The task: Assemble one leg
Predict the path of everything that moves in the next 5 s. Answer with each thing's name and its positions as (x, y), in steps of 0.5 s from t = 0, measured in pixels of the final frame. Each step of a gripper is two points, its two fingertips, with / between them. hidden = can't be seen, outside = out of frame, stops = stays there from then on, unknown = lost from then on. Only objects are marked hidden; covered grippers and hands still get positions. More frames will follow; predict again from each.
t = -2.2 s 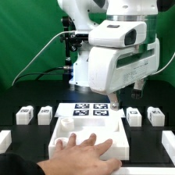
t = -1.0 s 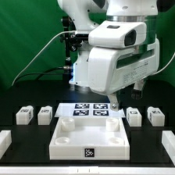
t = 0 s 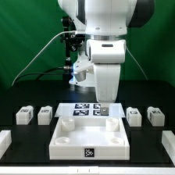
white square tabletop: (90, 138) (90, 138) (89, 138) (89, 139) (91, 141) (107, 145) (130, 150) (133, 150) stops
gripper: (104, 112)/(102, 101) (95, 122)/(95, 110) (86, 131)/(87, 121) (87, 126)/(87, 125) (87, 127)/(87, 125) (103, 131)/(103, 129) (124, 137)/(123, 136) (123, 138)/(123, 136) (124, 144)/(122, 131) (123, 145)/(121, 131) (128, 135)/(129, 122)

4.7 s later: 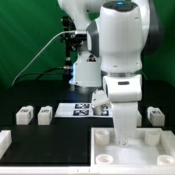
white table leg with tags: (156, 116) (156, 116) (156, 116) (156, 116) (156, 116) (156, 116) (156, 116) (159, 116) (161, 116) (160, 115) (158, 110)
gripper: (123, 145)/(121, 131) (133, 125)/(141, 114) (137, 120)/(156, 112) (151, 115)/outside (150, 111)/outside (151, 112)/outside (150, 115)/(173, 113) (154, 115)/(169, 114) (156, 115)/(167, 114) (155, 115)/(166, 113) (153, 91)/(166, 88)

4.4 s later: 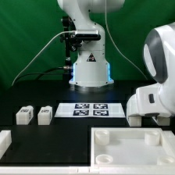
white table leg with tags: (161, 116) (159, 111) (157, 106) (155, 100) (149, 106) (159, 124) (164, 131) (168, 138) (168, 142) (167, 143) (166, 143)
gripper: (156, 115)/(167, 114) (155, 99)/(167, 97) (151, 91)/(164, 89) (144, 97)/(160, 94) (139, 100)/(155, 98) (149, 119)/(165, 117) (154, 129)/(169, 126) (157, 133)/(173, 130) (158, 135)/(173, 132) (156, 139)/(172, 136) (150, 140)/outside

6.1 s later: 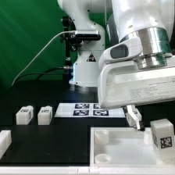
white table leg with tags: (164, 143) (164, 143) (164, 143) (166, 143) (167, 143) stops
gripper: (145, 131)/outside (147, 132)/outside (155, 135)/outside (159, 133)/outside (161, 130)/outside (166, 129)/outside (162, 127)/outside (155, 127)/outside (147, 136)/outside (160, 133)/outside (161, 133)/(169, 140)

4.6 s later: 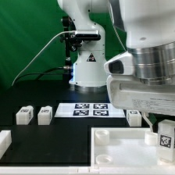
white table leg with tags: (168, 143) (167, 144) (167, 144) (167, 144) (168, 144) (168, 144) (168, 146) stops
gripper: (160, 133)/outside (160, 133)/(168, 140) (153, 133)/outside (150, 137)/outside (160, 137)/outside (161, 135)/outside (163, 135)/(172, 141) (155, 133)/outside (152, 140)/outside (162, 139)/outside (158, 137)/(173, 141)

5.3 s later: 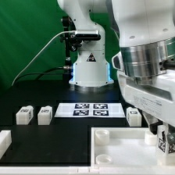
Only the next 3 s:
white square tabletop: (133, 150) (133, 150) (133, 150) (133, 150) (133, 150) (132, 148) (132, 145)
gripper: (157, 134)/(168, 140) (155, 131)/(172, 143) (152, 135)/outside (154, 137)/outside (160, 135)/outside (161, 133)/(169, 140) (166, 131)/(164, 139)

